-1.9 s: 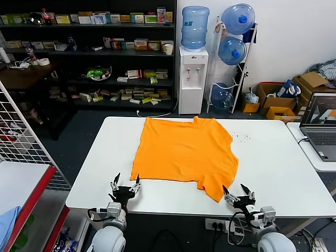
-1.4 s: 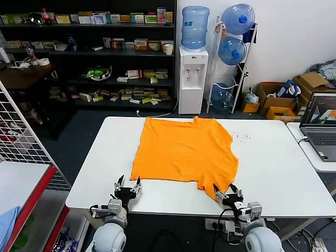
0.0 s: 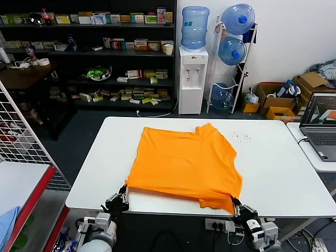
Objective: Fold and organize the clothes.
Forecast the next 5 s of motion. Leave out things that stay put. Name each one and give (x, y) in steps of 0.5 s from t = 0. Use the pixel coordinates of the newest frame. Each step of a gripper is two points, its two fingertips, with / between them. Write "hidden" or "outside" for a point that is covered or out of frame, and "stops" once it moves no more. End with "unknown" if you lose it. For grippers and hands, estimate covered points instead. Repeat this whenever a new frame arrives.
orange T-shirt: (187, 165) (187, 162) stops
robot's left gripper: (125, 184)/(126, 184) (130, 180)/(132, 181) (133, 172)/(134, 172) (134, 167)/(138, 168) (128, 171)/(143, 174) (129, 176)/(147, 178) (135, 179)/(143, 181) (137, 179)/(138, 180) stops
robot's right gripper: (236, 198)/(234, 199) (238, 186)/(236, 187) (236, 168)/(234, 168) (233, 162)/(226, 164) (246, 174)/(228, 177) (252, 185)/(234, 188) (247, 189)/(241, 190) (252, 190)/(250, 190) (249, 181)/(240, 182) (247, 181)/(232, 183) (242, 182)/(238, 183)

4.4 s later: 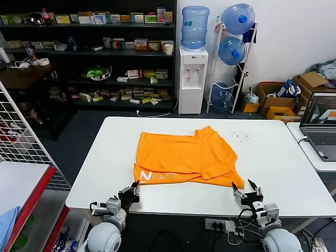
orange T-shirt: (187, 159) (186, 160) (187, 164) (189, 169) (190, 174) (190, 174) (190, 174) (190, 174) (188, 173) (186, 172) (186, 171)
robot's left gripper: (138, 180)/(139, 180) (137, 180)/(138, 180) (136, 183)/(137, 183) (133, 191)/(135, 191) (127, 191)/(137, 194) (126, 172)/(145, 177) (134, 151)/(152, 153) (138, 141)/(154, 143) (137, 144)/(149, 145) (143, 147)/(145, 148) (141, 146)/(142, 146)
robot's right gripper: (249, 181)/(233, 183) (242, 182)/(236, 182) (247, 183)/(245, 183) (253, 193)/(251, 193) (261, 189)/(249, 192) (261, 167)/(241, 169) (245, 145)/(228, 145) (238, 142)/(222, 142) (227, 145)/(217, 145) (219, 144)/(218, 144) (224, 140)/(223, 140)

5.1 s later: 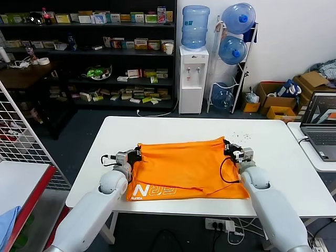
orange T-shirt: (186, 171) (186, 177) (187, 180) (188, 184) (189, 184) (188, 183) (163, 178) (136, 173) (149, 174) (154, 176) (159, 177)
robot's left gripper: (140, 146)/(141, 146) (135, 155)/(136, 156) (135, 172)/(137, 173) (129, 174)/(142, 176) (127, 181)/(141, 182) (137, 181)/(140, 181) (121, 172)/(122, 172) (86, 158)/(88, 158) (130, 162)/(131, 162) (169, 165)/(170, 165) (170, 162)/(180, 160)
robot's right gripper: (226, 141)/(225, 141) (237, 160)/(236, 160) (239, 180)/(237, 180) (244, 183)/(231, 186) (248, 183)/(228, 188) (249, 179)/(229, 183) (250, 173)/(229, 176) (249, 171)/(228, 174) (255, 170)/(234, 173) (262, 171)/(241, 174) (258, 170)/(237, 173)

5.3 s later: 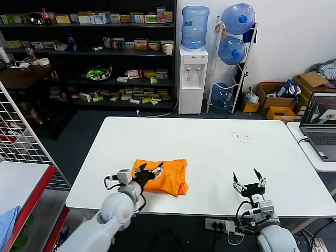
orange T-shirt: (160, 176) (160, 176) (160, 176) (158, 176) (139, 173) (98, 166) (54, 158) (66, 158) (91, 160) (123, 164) (153, 164)
robot's left gripper: (150, 163)/(167, 162) (127, 167)/(143, 168) (129, 173)/(142, 174) (136, 174)/(141, 174) (124, 172)/(125, 172) (78, 162)/(79, 163) (35, 145)/(37, 146) (64, 147)/(66, 147) (100, 155)/(102, 155) (139, 161)/(141, 161) (176, 163)/(178, 163)
robot's right gripper: (256, 170)/(235, 173) (254, 171)/(234, 175) (255, 172)/(235, 176) (254, 171)/(233, 175) (249, 170)/(228, 174) (240, 167)/(220, 172) (232, 166)/(213, 171) (235, 169)/(215, 174) (240, 172)/(220, 176) (251, 173)/(230, 178) (265, 171)/(244, 175)

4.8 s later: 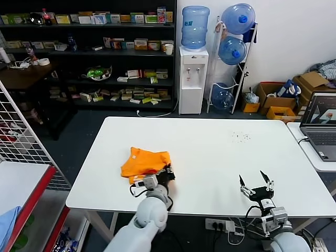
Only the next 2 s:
orange T-shirt: (146, 164) (164, 164) (166, 165) (169, 166) (171, 166)
robot's left gripper: (164, 164)/(165, 163) (185, 161)/(188, 161) (192, 158)/(206, 155) (149, 166)/(169, 170) (121, 164)/(141, 169)
robot's right gripper: (261, 172)/(239, 176) (269, 171)/(247, 174) (269, 170)/(248, 173) (270, 170)/(248, 173) (271, 173)/(250, 175)

